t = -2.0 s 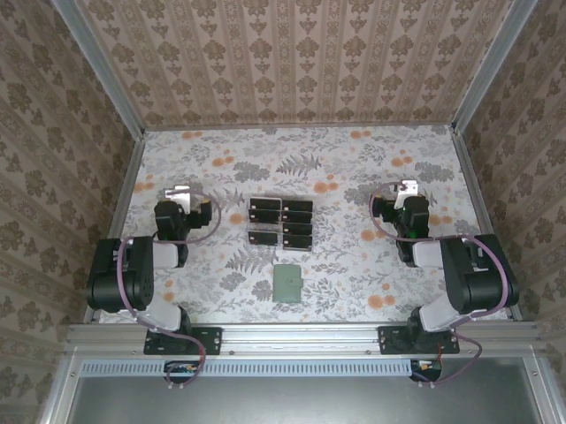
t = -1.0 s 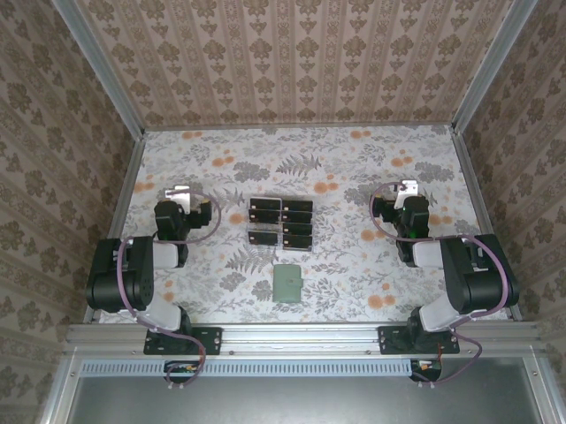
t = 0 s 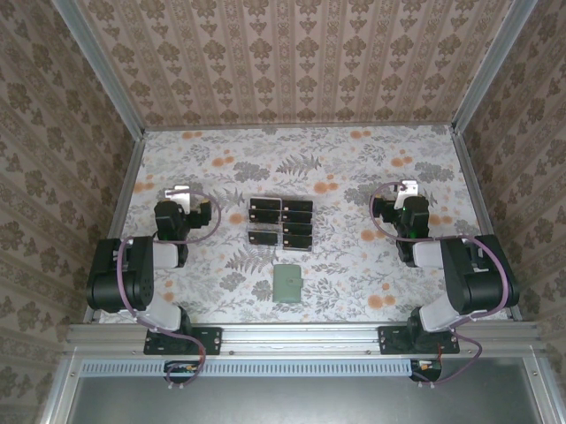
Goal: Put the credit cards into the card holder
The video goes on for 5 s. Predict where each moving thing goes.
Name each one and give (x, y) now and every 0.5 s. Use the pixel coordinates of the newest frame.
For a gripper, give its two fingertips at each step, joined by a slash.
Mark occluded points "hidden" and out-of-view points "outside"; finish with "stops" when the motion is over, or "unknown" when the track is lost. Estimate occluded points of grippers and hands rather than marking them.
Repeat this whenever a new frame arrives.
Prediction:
clear tiered card stand: (280, 223) (280, 223) (280, 223) (280, 223) (281, 221) (302, 211) (330, 202) (341, 200) stops
black credit card: (263, 238) (263, 238) (263, 238) (263, 238) (265, 237) (286, 229) (314, 220) (325, 217) stops
robot's left gripper: (173, 200)/(203, 201) (160, 191)/(192, 189) (185, 192)/(216, 187) (223, 217)/(249, 214) (239, 208)/(263, 204) (267, 196)/(290, 193) (305, 182)/(327, 182) (306, 180)/(329, 179) (261, 175)/(286, 173) (224, 224)/(252, 220) (215, 234)/(244, 228)
robot's right gripper: (378, 195)/(408, 195) (392, 178)/(424, 186) (328, 213)/(357, 209) (306, 244)/(335, 237) (311, 240)/(341, 234) (332, 224)/(363, 224) (363, 215)/(393, 222) (363, 208)/(394, 216) (346, 225)/(374, 227) (304, 262)/(330, 256) (290, 274)/(308, 268)

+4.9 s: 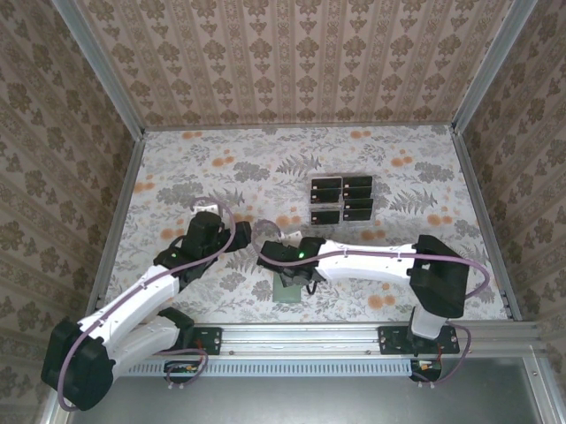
green card holder wallet: (287, 284) (287, 284) (287, 284) (287, 284) (287, 284) (288, 283) (291, 280) (295, 270) (287, 261) (280, 251) (273, 246)
robot's left gripper: (215, 232)/(244, 227) (215, 235)/(244, 229) (215, 236)/(244, 231) (214, 237)/(243, 232) (214, 238)/(243, 232) (215, 238)/(244, 232) (215, 239)/(244, 233) (222, 239)/(249, 233) (238, 234)/(261, 227) (250, 232)/(270, 223) (259, 230)/(273, 222)
robot's right gripper: (291, 272)/(310, 265) (289, 278)/(306, 271) (287, 278)/(301, 272) (289, 281)/(301, 276) (282, 283)/(297, 276) (287, 284)/(299, 278) (297, 280)/(297, 280) (298, 268)/(298, 268) (291, 255)/(291, 255) (285, 245)/(285, 245) (280, 240)/(280, 240)

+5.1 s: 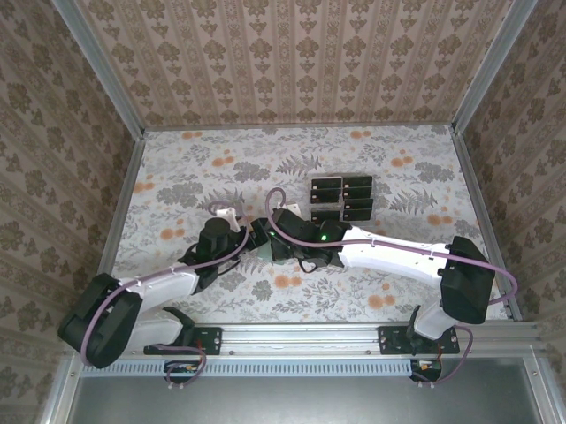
robot's left gripper: (262, 230)/(274, 223) (270, 224)/(270, 224) (267, 222)/(267, 222) (266, 224)/(266, 224) (266, 224)/(266, 224) (267, 225)/(267, 225) (265, 226)/(265, 226) (255, 236)/(269, 232) (252, 239)/(269, 234) (256, 238)/(274, 235) (257, 237)/(276, 235)
robot's right gripper: (280, 241)/(280, 241) (298, 244)/(298, 244) (289, 241)/(303, 241) (275, 242)/(290, 241) (270, 243)/(285, 242) (279, 245)/(279, 245) (293, 244)/(293, 244) (285, 243)/(285, 243) stops

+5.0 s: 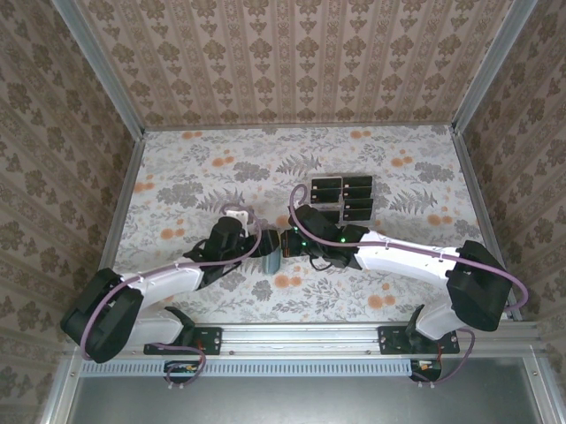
robot's left gripper: (257, 237)/(276, 235) (248, 243)/(266, 240) (239, 251)/(256, 249) (236, 250)/(256, 249) (234, 242)/(257, 243) (229, 256)/(248, 257) (230, 257)/(249, 258) (232, 257)/(250, 257) (232, 257)/(250, 257) (222, 257)/(240, 254) (206, 258)/(225, 252)
robot's right gripper: (284, 240)/(284, 240) (297, 245)/(297, 245) (316, 253)/(316, 253) (314, 253)/(323, 254) (295, 241)/(307, 242) (285, 251)/(296, 252) (284, 256)/(294, 256) (277, 255)/(288, 256) (269, 254)/(279, 256) (259, 249)/(270, 251) (244, 251)/(254, 253)

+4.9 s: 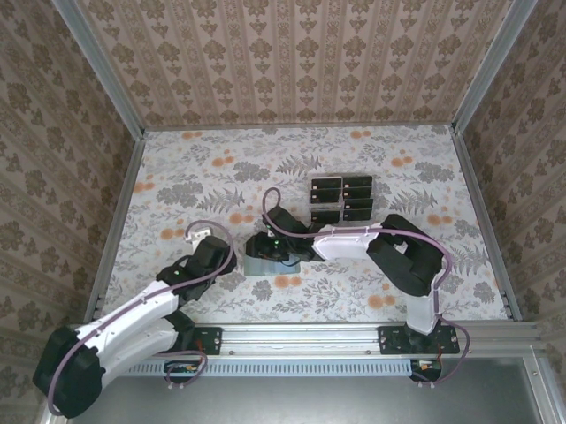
black credit card: (325, 217) (325, 217) hidden hidden (325, 217) (325, 217) (325, 217) (325, 217) (323, 217) (318, 217) (311, 219)
robot's left gripper: (209, 257)/(227, 252) (202, 262)/(220, 256) (206, 262)/(227, 256) (219, 249)/(241, 244) (221, 250)/(243, 244) stops
robot's right gripper: (248, 251)/(258, 253) (220, 238)/(230, 240) (261, 213)/(272, 215) (307, 217)/(319, 214) (323, 217)/(334, 210) (323, 214)/(332, 207) (323, 213)/(332, 204) (324, 210)/(331, 203) (325, 208)/(327, 205) (321, 207)/(321, 207) (319, 198)/(319, 198)

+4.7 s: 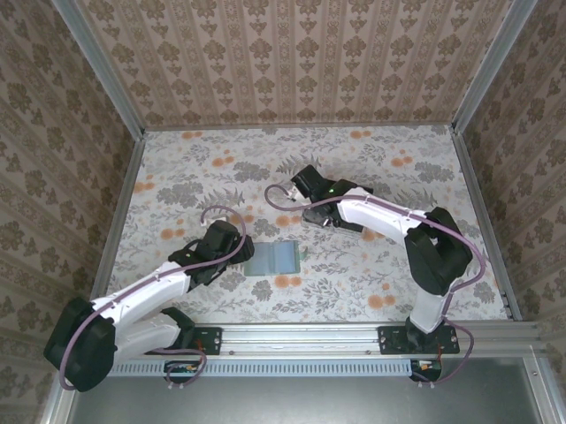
black credit card: (316, 217) (308, 220) (300, 223) (282, 233) (282, 249) (278, 252) (280, 256) (283, 257) (282, 259) (280, 261) (279, 263)
robot's left gripper: (224, 248)/(246, 243) (225, 248)/(247, 243) (224, 249)/(246, 244) (219, 253)/(242, 248) (213, 258)/(244, 254) (217, 258)/(249, 256) (219, 257)/(250, 255) (222, 256)/(253, 255) (226, 254)/(257, 253) (231, 255)/(262, 255) (235, 257)/(265, 257)
robot's right gripper: (320, 205)/(320, 205) (315, 197)/(315, 197) (301, 206)/(301, 206) (291, 234)/(291, 234) (290, 250)/(290, 250) (284, 252)/(284, 252) (287, 257)/(287, 257) (293, 255)/(293, 255) (290, 255)/(290, 255) (289, 259)/(289, 259) (286, 259)/(287, 259)

